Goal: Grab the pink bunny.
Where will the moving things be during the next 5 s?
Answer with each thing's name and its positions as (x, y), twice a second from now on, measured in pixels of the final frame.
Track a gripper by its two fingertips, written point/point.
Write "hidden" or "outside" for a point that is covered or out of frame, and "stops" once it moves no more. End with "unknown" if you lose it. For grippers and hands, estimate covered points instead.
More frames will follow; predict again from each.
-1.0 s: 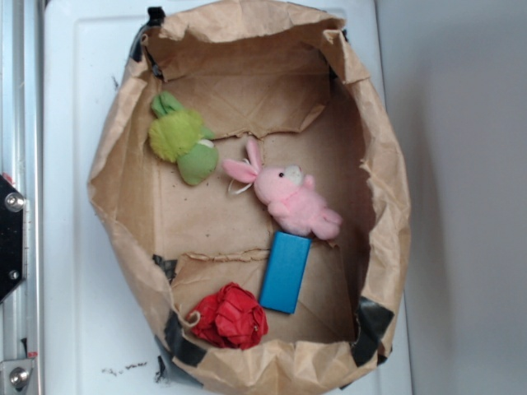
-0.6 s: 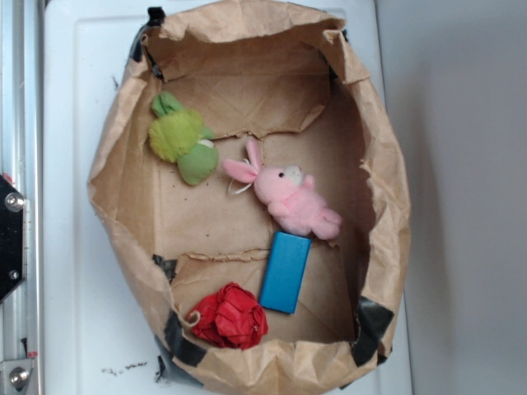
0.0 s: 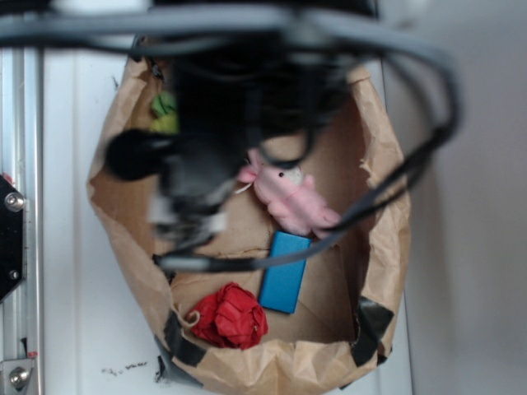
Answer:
black robot gripper: (191, 224)/(235, 91) (236, 226)/(281, 101) (196, 243)/(259, 123) (173, 253)/(237, 147) (207, 233)/(275, 133) (248, 227)/(314, 130) (277, 242)/(334, 145) (288, 249)/(341, 161) (287, 251)/(339, 177) (291, 235)/(326, 190) (294, 227)/(319, 193)

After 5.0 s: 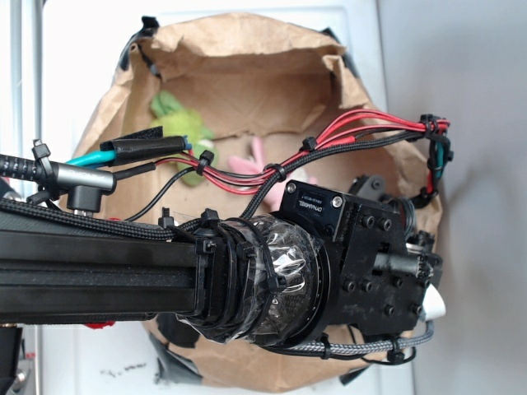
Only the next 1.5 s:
pink plush bunny: (291, 193) (284, 182) (261, 146) (238, 111)
black robot gripper: (294, 227)/(319, 193) (289, 216)/(313, 179) (283, 177)/(302, 134) (277, 138)/(292, 90)

